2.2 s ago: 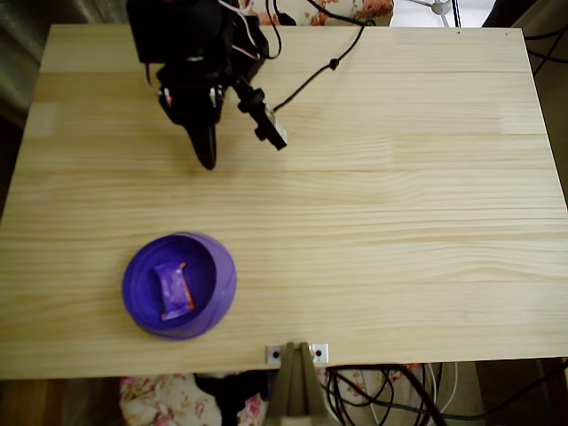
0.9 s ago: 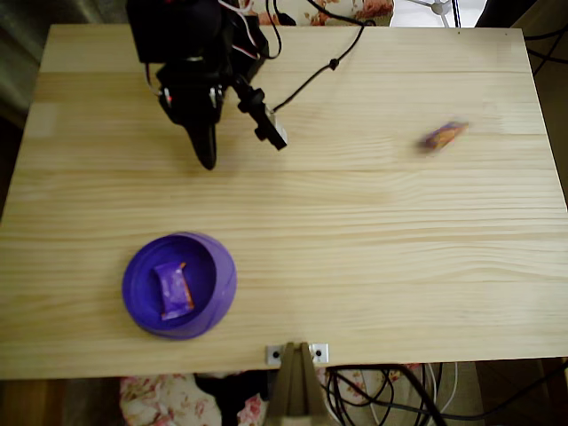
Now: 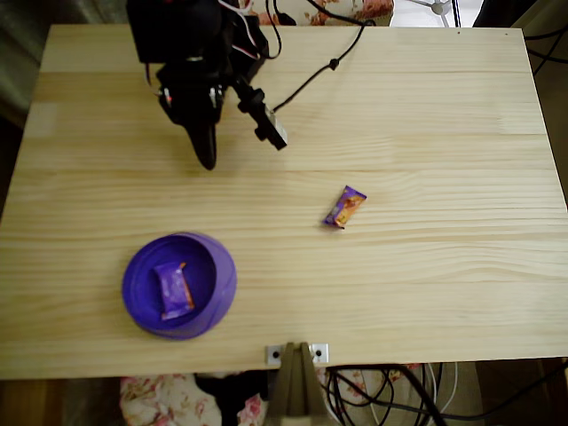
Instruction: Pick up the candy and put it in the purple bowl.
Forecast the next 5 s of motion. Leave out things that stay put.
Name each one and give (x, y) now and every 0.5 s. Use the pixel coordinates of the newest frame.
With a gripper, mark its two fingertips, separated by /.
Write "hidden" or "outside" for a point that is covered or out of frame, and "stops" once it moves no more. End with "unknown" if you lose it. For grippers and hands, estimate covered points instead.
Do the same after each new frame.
gripper: (213, 169)/(213, 169) (213, 169)/(213, 169) (233, 167)/(233, 167) (234, 170)/(234, 170) (228, 150)/(228, 150) (261, 155)/(261, 155) (261, 153)/(261, 153) (293, 165)/(316, 173) (324, 179)/(354, 192) (323, 198)/(346, 212) (329, 206)/(351, 221)

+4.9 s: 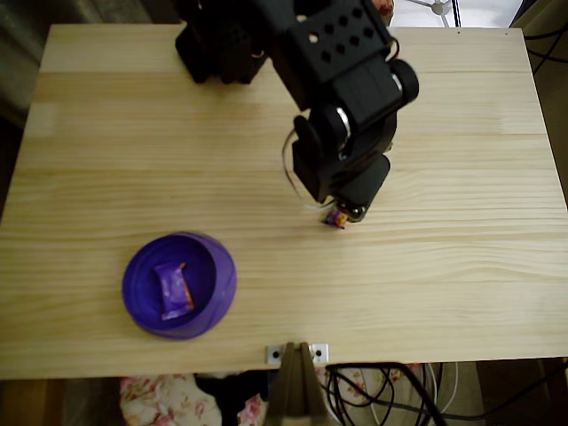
purple and orange wrapped candy: (344, 207) (344, 207) (339, 206) (328, 207) (315, 211) (306, 224) (302, 224) (301, 224) (298, 223) (292, 220) (285, 216)
gripper: (325, 204)/(347, 218) (338, 210)/(357, 223) (332, 202)/(347, 213) (330, 203)/(334, 206) (324, 203)/(324, 203) (312, 199)/(312, 199) (296, 201)/(314, 213) (285, 221)/(310, 236) (289, 227)/(306, 237) (289, 227)/(301, 234) (280, 216)/(292, 224)

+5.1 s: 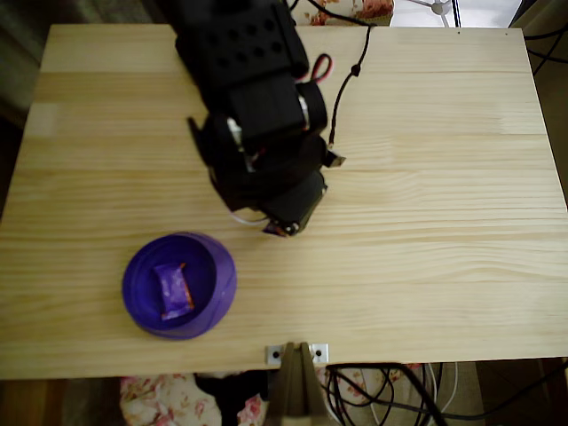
purple and orange wrapped candy: (283, 216) (223, 256) (195, 277) (188, 286) stops
purple wrapped candy: (174, 290) (174, 290) (174, 290) (171, 285) (169, 280) stops
gripper: (276, 217)/(288, 226) (216, 259)/(227, 271) (177, 283)/(187, 297) (161, 280)/(170, 293) (154, 281)/(166, 300) (153, 258)/(153, 258) (146, 187)/(146, 187) (178, 164)/(178, 164) (196, 169)/(196, 169) stops

